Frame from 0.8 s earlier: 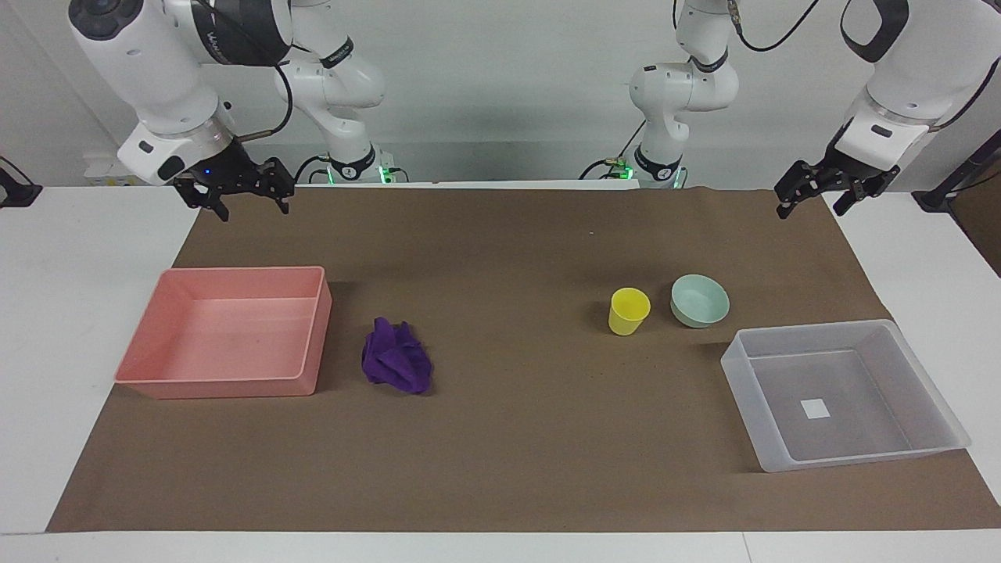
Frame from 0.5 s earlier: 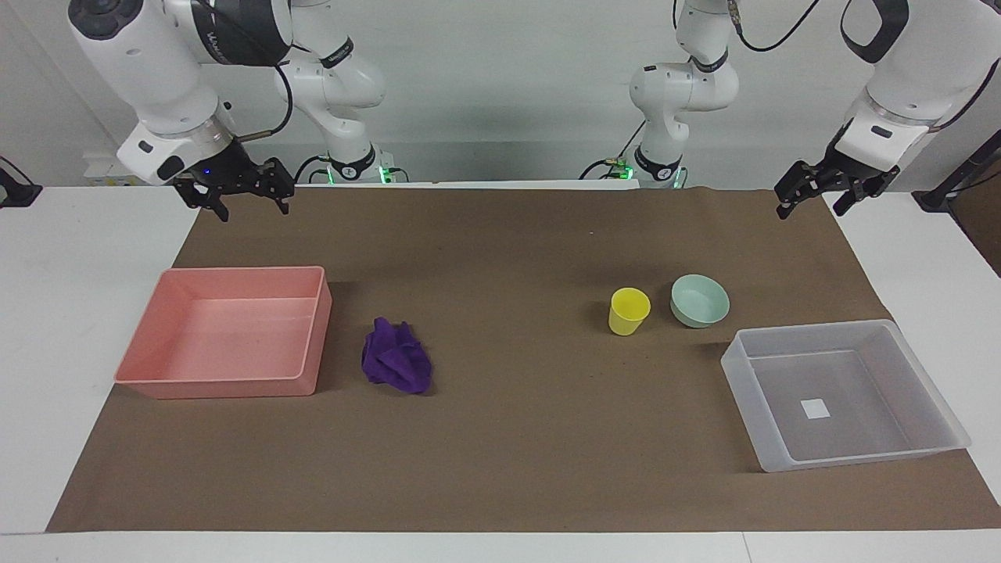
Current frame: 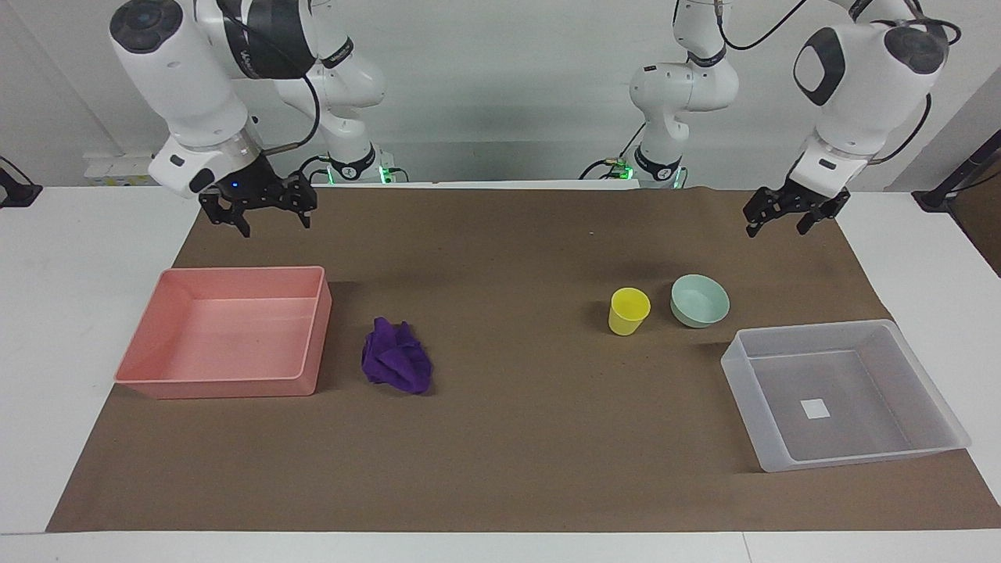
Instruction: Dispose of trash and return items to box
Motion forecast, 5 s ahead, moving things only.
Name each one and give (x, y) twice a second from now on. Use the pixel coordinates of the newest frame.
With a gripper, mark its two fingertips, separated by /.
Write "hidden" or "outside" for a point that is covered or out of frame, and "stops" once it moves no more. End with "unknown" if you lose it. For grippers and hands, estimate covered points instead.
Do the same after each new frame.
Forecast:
purple cloth: (397, 358) (397, 358) (397, 361) (398, 364) (395, 356) (367, 319) (309, 289) (259, 287) (259, 315) (270, 331) (268, 338)
pale green bowl: (699, 300) (699, 300) (699, 300) (735, 278) (822, 332) (803, 374) (794, 393) stops
yellow cup: (629, 311) (629, 311) (629, 311) (629, 311) (629, 311) (629, 311) (629, 311) (629, 311) (631, 307) (674, 308) (825, 351)
robot's left gripper: (753, 233)/(799, 230) (714, 266)/(753, 261) (710, 301)/(724, 298) (748, 279)/(750, 279) (849, 329)/(850, 328) (815, 384)/(817, 383) (797, 351)/(828, 337) (646, 306)/(684, 294) (645, 308)/(656, 304) (691, 303)/(692, 302) (848, 342)/(850, 341)
robot's right gripper: (251, 233)/(306, 224) (322, 308)/(372, 294) (360, 361)/(406, 345) (377, 364)/(403, 355) (385, 355)/(388, 354) (367, 308)/(370, 307) (306, 274)/(309, 274) (235, 276)/(239, 276) (248, 313)/(251, 312) (252, 328)/(264, 327) (235, 302)/(282, 296)

